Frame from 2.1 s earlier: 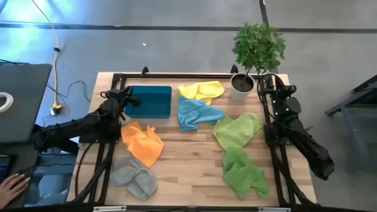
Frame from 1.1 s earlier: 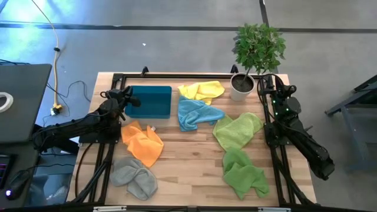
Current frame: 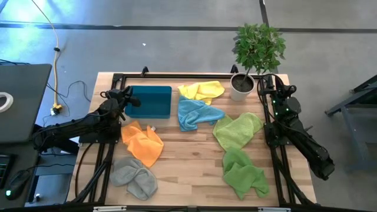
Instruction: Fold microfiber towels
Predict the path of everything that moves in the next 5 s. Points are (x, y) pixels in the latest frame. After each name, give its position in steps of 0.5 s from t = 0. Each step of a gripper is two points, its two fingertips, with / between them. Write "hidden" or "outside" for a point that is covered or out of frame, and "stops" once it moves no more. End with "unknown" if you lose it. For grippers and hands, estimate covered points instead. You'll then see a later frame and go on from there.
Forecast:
robot's right gripper: (269, 76)/(275, 76) (269, 76)/(275, 76) (269, 76)/(275, 76) (269, 76)/(275, 76) (269, 76)/(275, 76) (269, 76)/(275, 76) (268, 76)/(273, 76) (254, 83)/(257, 81) (244, 102)/(244, 98) (244, 101)/(244, 96) (245, 95)/(247, 91)

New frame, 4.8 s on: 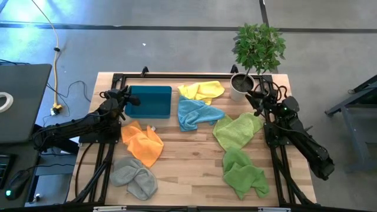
light green microfiber towel: (237, 131) (237, 131) (237, 131) (237, 131) (237, 131) (237, 131) (236, 131) (236, 131) (234, 132) (224, 136) (213, 140)
robot's left gripper: (129, 86)/(131, 87) (138, 84)/(140, 85) (142, 80)/(144, 82) (167, 84)/(168, 86) (180, 98)/(181, 101) (185, 116)/(185, 119) (185, 125)/(186, 128) (185, 128)/(185, 131) (185, 130)/(185, 133) (184, 137)/(184, 140) (186, 140)/(185, 143)
robot's right gripper: (245, 95)/(247, 91) (246, 94)/(248, 90) (248, 92)/(250, 87) (238, 93)/(240, 88) (223, 108)/(225, 102) (217, 128)/(217, 123) (214, 144)/(216, 139) (218, 144)/(222, 139) (218, 146)/(218, 145) (209, 155)/(209, 155) (199, 151)/(199, 151)

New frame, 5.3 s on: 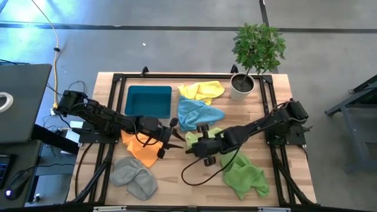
light green microfiber towel: (207, 140) (203, 138) (201, 138) (200, 138) (199, 139) (199, 140) (197, 140) stops
robot's left gripper: (186, 142)/(184, 148) (189, 139)/(187, 145) (191, 143)/(188, 149) (187, 152)/(184, 158) (185, 150)/(183, 154) (184, 148)/(184, 148) (176, 146)/(176, 146) (175, 144)/(175, 144) (175, 141)/(175, 141) (177, 141)/(177, 141) (177, 138)/(177, 138)
robot's right gripper: (195, 143)/(195, 143) (191, 140)/(191, 140) (192, 137)/(192, 137) (197, 132)/(197, 132) (200, 131)/(200, 131) (202, 137)/(202, 134) (201, 143)/(202, 138) (204, 137)/(205, 132) (201, 137)/(202, 132) (197, 141)/(198, 136) (199, 144)/(199, 140)

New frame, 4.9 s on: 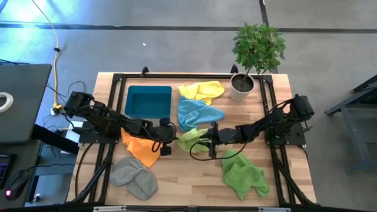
light green microfiber towel: (195, 141) (195, 139) (196, 137) (196, 135) (195, 133) (195, 128) (194, 125) stops
robot's left gripper: (177, 138)/(177, 138) (179, 137)/(179, 137) (184, 131)/(184, 131) (183, 122)/(183, 122) (187, 115)/(187, 115) (186, 110)/(186, 110) (186, 107)/(186, 108) stops
robot's right gripper: (198, 143)/(198, 139) (201, 146)/(202, 141) (198, 147)/(200, 142) (197, 142)/(199, 138) (195, 140)/(197, 135) (193, 137)/(195, 132) (196, 130)/(198, 125) (195, 133)/(197, 128) (196, 131)/(198, 126) (193, 139)/(194, 136) (186, 146)/(187, 140)

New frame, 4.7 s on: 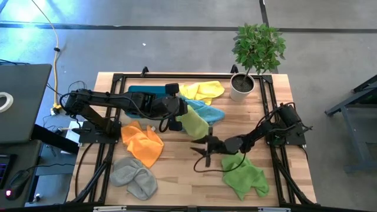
light green microfiber towel: (193, 122) (191, 124) (191, 125) (191, 125) (190, 125) (190, 123) (191, 126) (193, 128) (191, 118) (190, 109) (190, 118)
robot's left gripper: (188, 104)/(188, 105) (188, 110)/(188, 110) (188, 111)/(188, 111) (188, 111)/(188, 111) (189, 111)/(189, 111) (188, 107)/(188, 107) (183, 109)/(183, 109) (170, 124)/(170, 124) (169, 109)/(169, 109) (167, 86)/(167, 86) (168, 134)/(168, 134)
robot's right gripper: (190, 148)/(191, 142) (188, 141)/(189, 135) (186, 143)/(188, 137) (182, 137)/(184, 132) (181, 137)/(183, 132) (182, 134)/(182, 134) (192, 133)/(192, 133) (211, 127)/(211, 127) (218, 113)/(218, 113) (218, 95)/(218, 95) (215, 139)/(215, 139)

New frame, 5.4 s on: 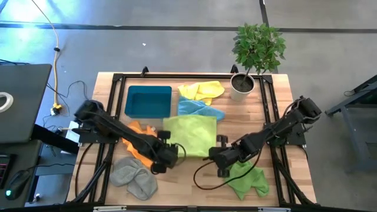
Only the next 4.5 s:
light green microfiber towel: (190, 135) (191, 149) (192, 156) (191, 155) (191, 154) (191, 153) (190, 153) (190, 153) (190, 152) (194, 146)
robot's left gripper: (168, 152)/(168, 152) (164, 166)/(164, 166) (166, 160)/(165, 160) (166, 150)/(166, 150) (168, 146)/(168, 146) (170, 143)/(170, 143) (170, 142)/(170, 143) (171, 137)/(171, 138) (170, 129)/(170, 133) (173, 144)/(172, 148)
robot's right gripper: (212, 159)/(212, 159) (212, 177)/(212, 177) (211, 170)/(211, 170) (210, 157)/(210, 157) (212, 152)/(212, 152) (213, 150)/(213, 148) (210, 154)/(210, 149) (209, 154)/(209, 150) (211, 154)/(211, 149) (218, 136)/(218, 132)

